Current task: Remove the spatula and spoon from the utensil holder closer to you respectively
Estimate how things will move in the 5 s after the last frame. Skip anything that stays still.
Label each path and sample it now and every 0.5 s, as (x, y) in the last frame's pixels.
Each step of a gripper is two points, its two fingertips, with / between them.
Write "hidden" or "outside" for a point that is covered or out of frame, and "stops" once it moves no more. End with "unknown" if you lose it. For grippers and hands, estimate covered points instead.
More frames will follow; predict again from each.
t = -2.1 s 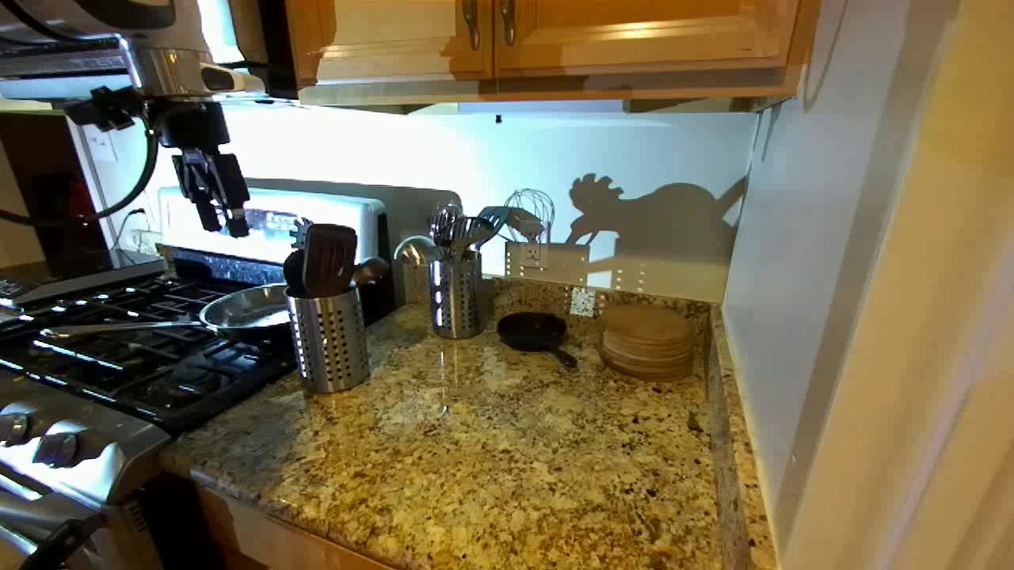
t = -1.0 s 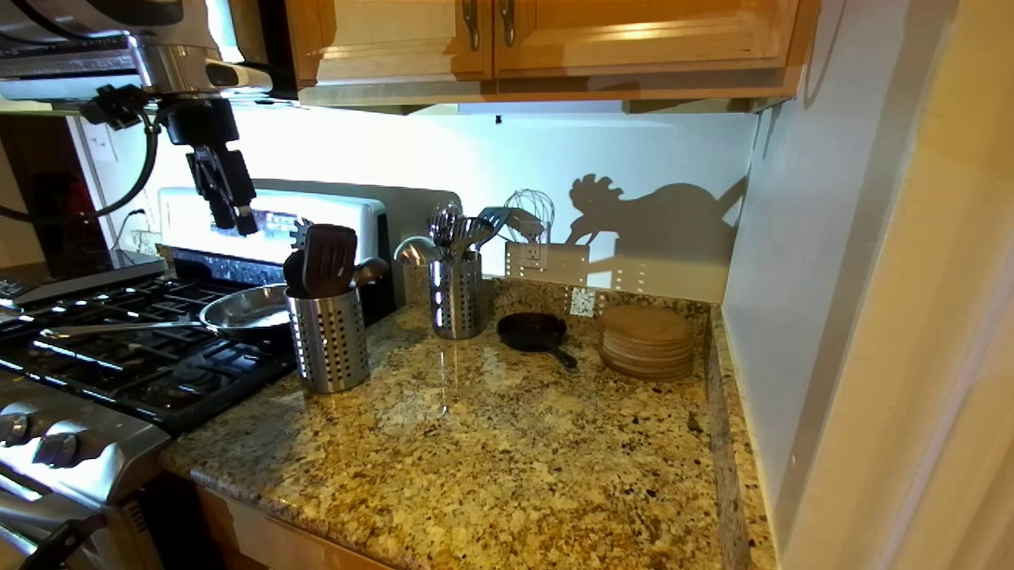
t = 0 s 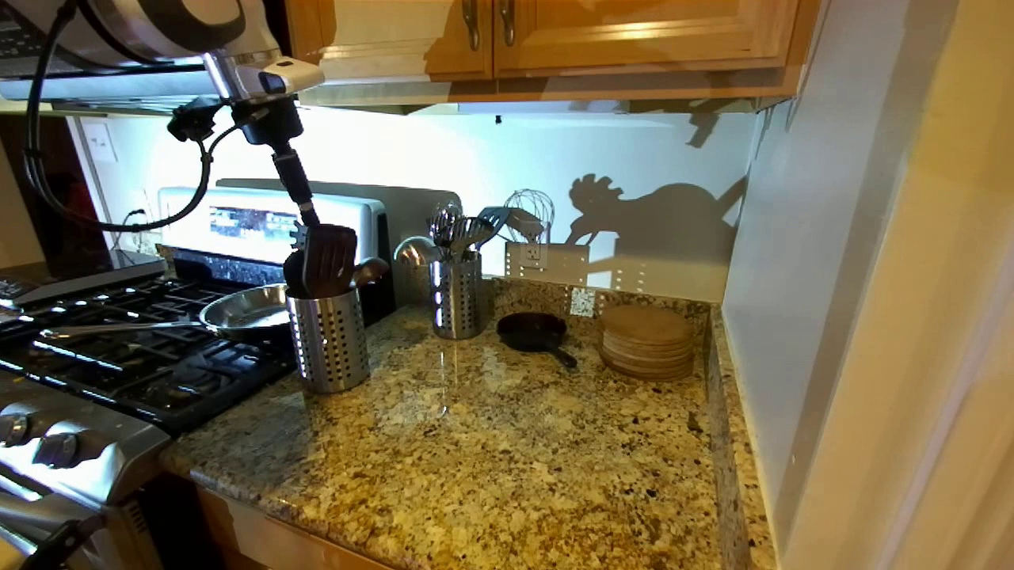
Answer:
dark wooden spatula: (326, 282) (326, 281) (324, 279) (318, 277) (315, 276) stops
gripper: (314, 223)/(307, 205) (338, 228)/(330, 208) (342, 222)/(333, 200) (325, 223)/(315, 201) (313, 241)/(306, 220) (315, 234)/(307, 213) (315, 231)/(309, 215) (313, 229)/(312, 226) (313, 231)/(312, 228) (300, 235)/(296, 220) (287, 234)/(284, 212)

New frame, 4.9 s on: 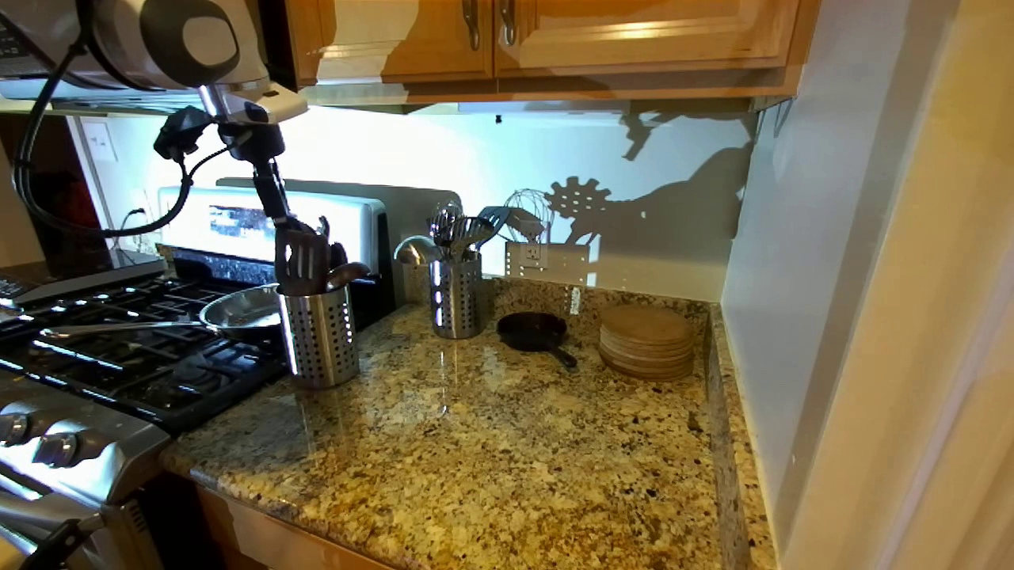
dark wooden spatula: (309, 277) (308, 278) (307, 279) (306, 281) (309, 283) (311, 283) (309, 280) (304, 268) (297, 234) (292, 187) (304, 141)
gripper: (288, 234)/(284, 211) (285, 238)/(283, 218) (281, 242)/(283, 219) (295, 243)/(303, 223) (307, 243)/(313, 227) (313, 240)/(315, 235) (314, 238)/(314, 236) (304, 222)/(304, 220) (300, 187)/(300, 186) (290, 140)/(290, 138) (286, 65)/(285, 64)

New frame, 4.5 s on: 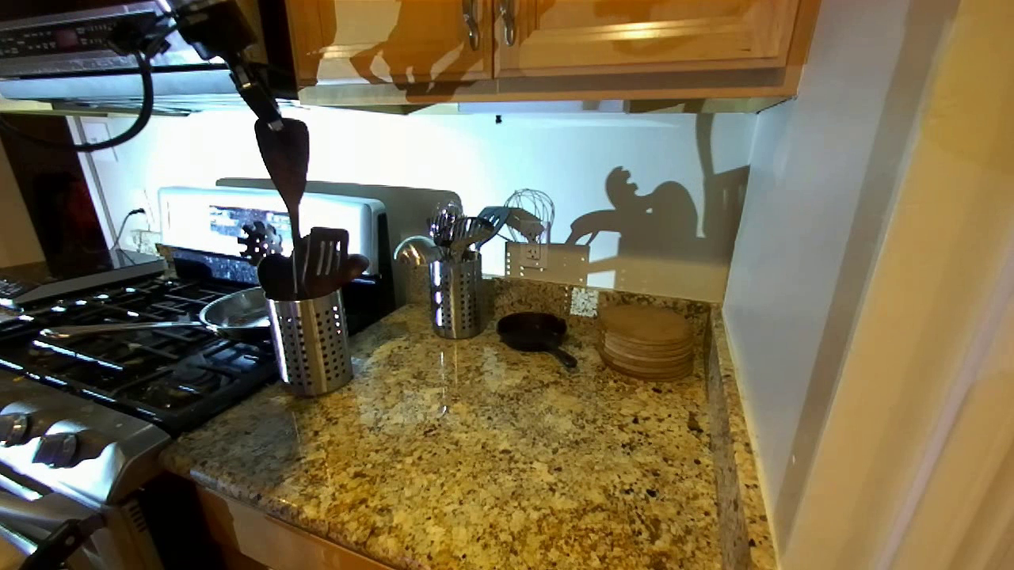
dark wooden spatula: (292, 190) (303, 144) (315, 98) (336, 85) (365, 149) (360, 233) (334, 285) (321, 314) (320, 322) (356, 337) (389, 352)
gripper: (291, 144)/(290, 142) (286, 71)/(285, 70) (296, 3)/(296, 2) outside (376, 78)/(376, 79) (384, 172)/(385, 171) (359, 241)/(362, 239) (350, 274)/(353, 272) (350, 275)/(353, 272) (390, 299)/(394, 297) (430, 324)/(434, 322)

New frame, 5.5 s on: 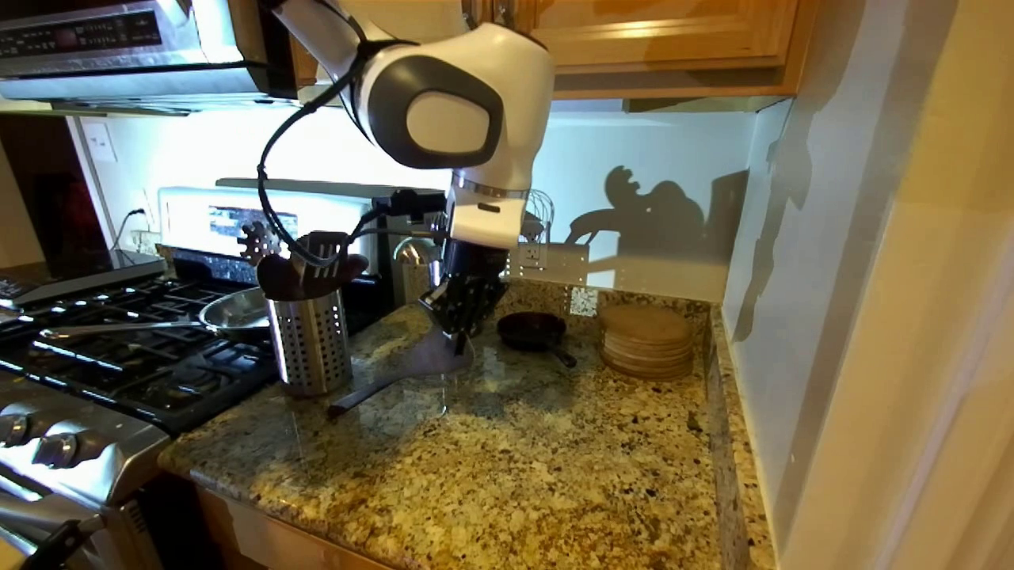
dark wooden spatula: (410, 369) (414, 401) (417, 430) (421, 439) stops
gripper: (456, 353)/(460, 351) (464, 395)/(468, 394) (461, 426)/(483, 417) (471, 406)/(513, 382) (445, 364)/(487, 333) (409, 300)/(443, 268) (388, 244)/(412, 214) (369, 220)/(390, 192) (360, 213)/(378, 185) (320, 184)/(333, 160) (305, 173)/(316, 150)

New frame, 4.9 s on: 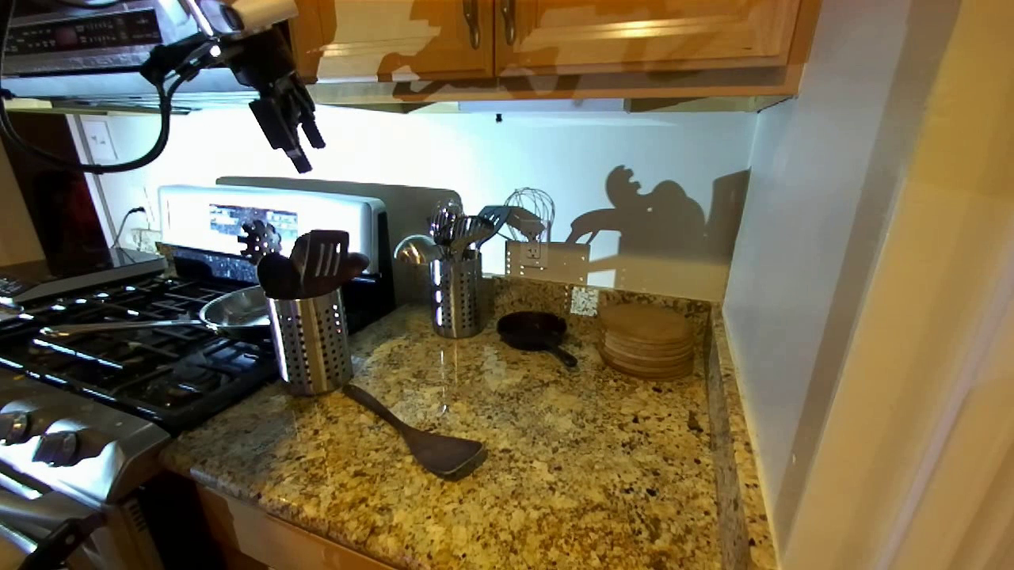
gripper: (309, 172)/(320, 149) (298, 191)/(309, 169) (292, 207)/(304, 185) (292, 211)/(304, 189) (296, 224)/(309, 202) (299, 246)/(313, 223) (305, 258)/(314, 242) (309, 258)/(312, 253) (308, 252)/(310, 249) (302, 264)/(306, 251) (307, 268)/(313, 246)

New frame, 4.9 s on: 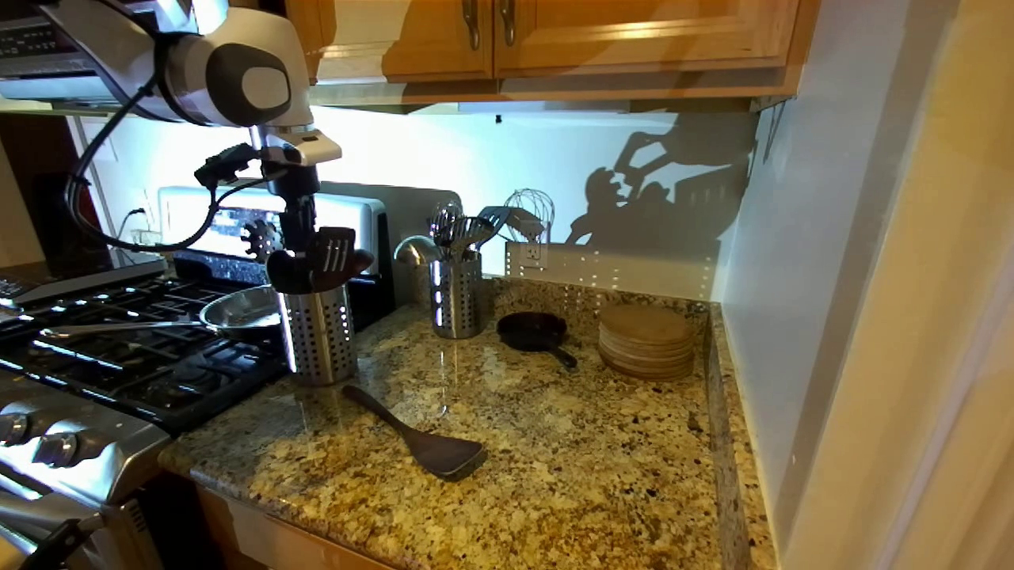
perforated wooden spoon: (336, 290) (336, 290) (336, 290) (336, 290) (336, 289) (335, 285) (326, 282) (313, 261) (299, 240) (287, 206) (274, 143)
gripper: (306, 269)/(312, 248) (313, 257)/(320, 235) (319, 253)/(332, 231) (327, 254)/(339, 239) (336, 258)/(340, 252) (337, 253)/(340, 250) (317, 253)/(319, 250) (298, 261)/(301, 258) (298, 226)/(300, 223) (285, 174)/(286, 170) (270, 109)/(270, 105)

